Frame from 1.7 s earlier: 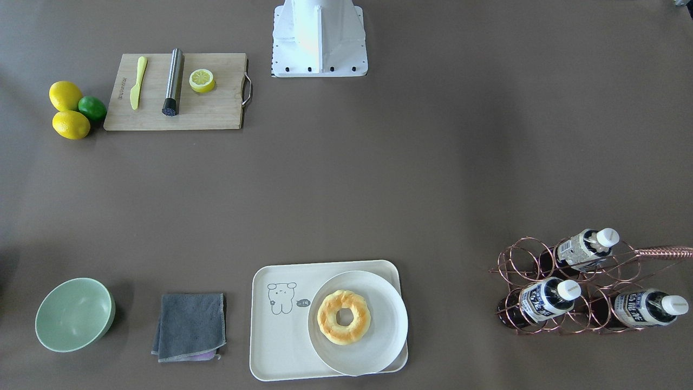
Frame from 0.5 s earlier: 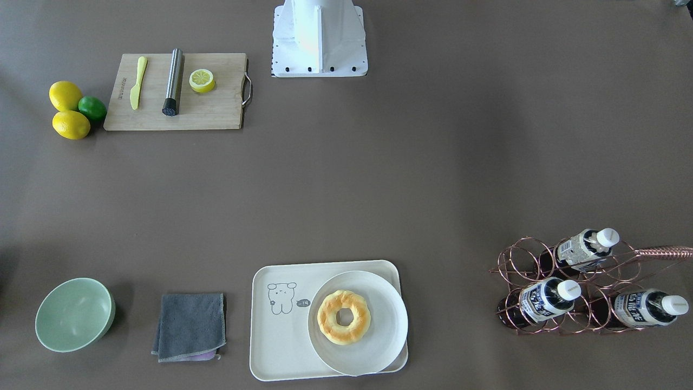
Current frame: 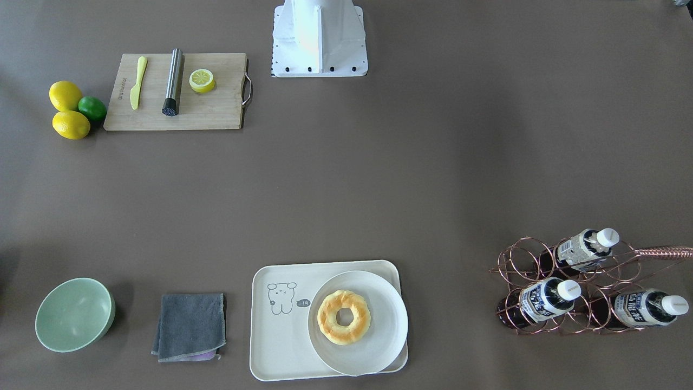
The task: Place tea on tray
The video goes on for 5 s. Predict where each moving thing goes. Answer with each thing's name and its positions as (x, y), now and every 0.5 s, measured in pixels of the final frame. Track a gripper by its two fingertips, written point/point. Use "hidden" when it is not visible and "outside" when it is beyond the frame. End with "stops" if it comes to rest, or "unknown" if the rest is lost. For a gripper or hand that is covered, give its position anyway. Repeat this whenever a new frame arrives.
robot's left gripper: outside outside outside outside outside outside outside outside outside outside outside/(679, 164)

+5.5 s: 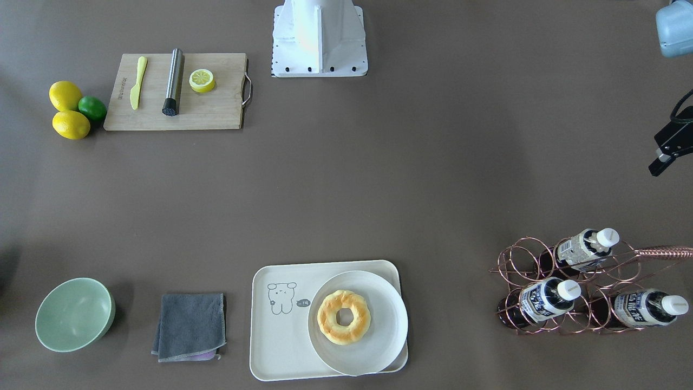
dark tea bottle with white cap: (579, 251) (579, 251) (579, 251) (579, 251) (579, 251) (579, 251) (579, 251) (580, 251) (581, 250) (591, 233) (606, 209)
robot's left gripper: outside/(654, 173) (681, 196)/(632, 183) (667, 198)/(622, 193) (651, 210)/(602, 209) (624, 222)/(579, 219) (622, 231)/(578, 224) (622, 239)/(582, 234) (626, 242)/(591, 238) (617, 239)/(599, 237) (645, 229)/(627, 227) outside/(674, 191)

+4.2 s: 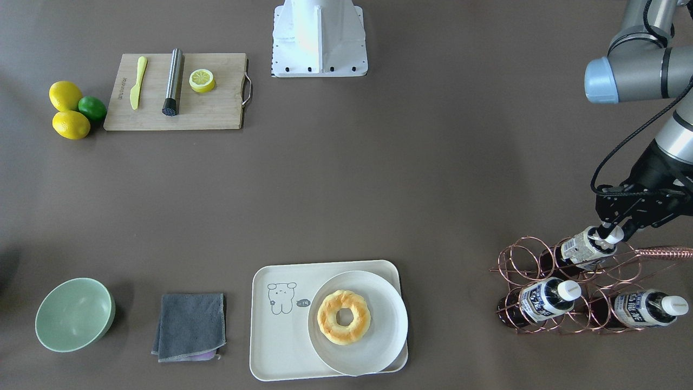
dark tea bottle with white cap: (581, 250) (596, 226) (610, 202) (576, 177) (440, 154) (369, 145) (325, 138) (324, 142) stops
robot's left gripper: (619, 238)/(601, 235) (656, 223)/(638, 220) outside/(692, 175) (640, 148)/(618, 144) (469, 126)/(449, 124) (359, 112)/(340, 111) (329, 108)/(311, 107) (335, 120)/(319, 119) (340, 120)/(316, 118) (357, 111)/(311, 106) (432, 149)/(383, 148)

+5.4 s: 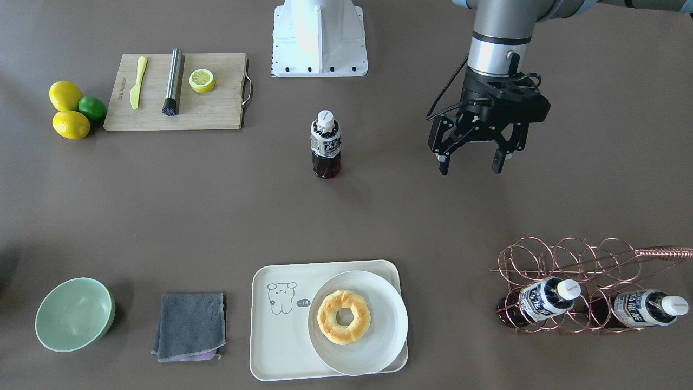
robot's left gripper: (492, 171)/(443, 172) (553, 179)/(505, 185) (653, 164)/(604, 172) outside outside outside outside outside outside outside outside
robot's right gripper: outside outside outside (51, 219)/outside (195, 204)/(145, 214) (253, 162)/(202, 170) (316, 125)/(270, 131) (341, 114)/(296, 120) (353, 119)/(310, 124) (346, 127)/(310, 131) (345, 125)/(313, 129)

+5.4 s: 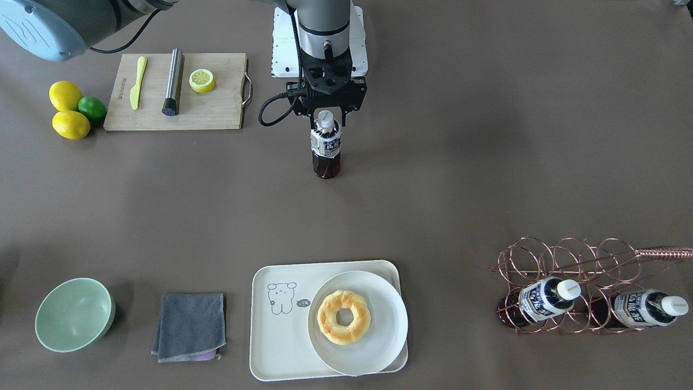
dark tea bottle with white cap: (326, 145) (325, 147) (321, 155) (301, 212) (282, 268) (265, 314) stops
robot's right gripper: (345, 123)/(315, 126) (337, 124)/(321, 125) (332, 127)/(316, 128) (306, 166)/(287, 167) (275, 260)/(253, 262) (268, 303)/(247, 305) (279, 301)/(259, 304) (280, 299)/(261, 302) (291, 298)/(245, 304) (291, 247)/(227, 253) (124, 215)/(54, 215)

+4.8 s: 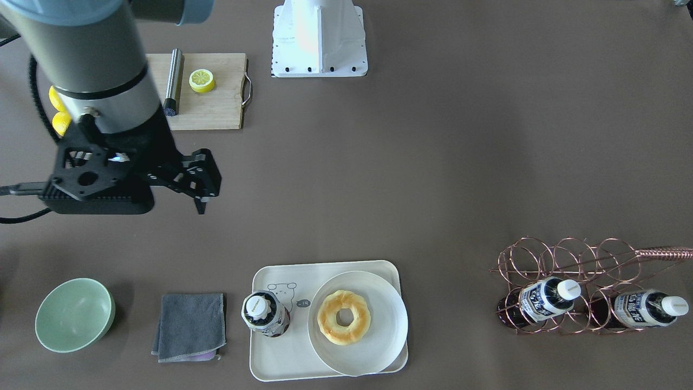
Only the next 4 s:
robot's right gripper: (205, 211)/(138, 212) outside outside outside stops

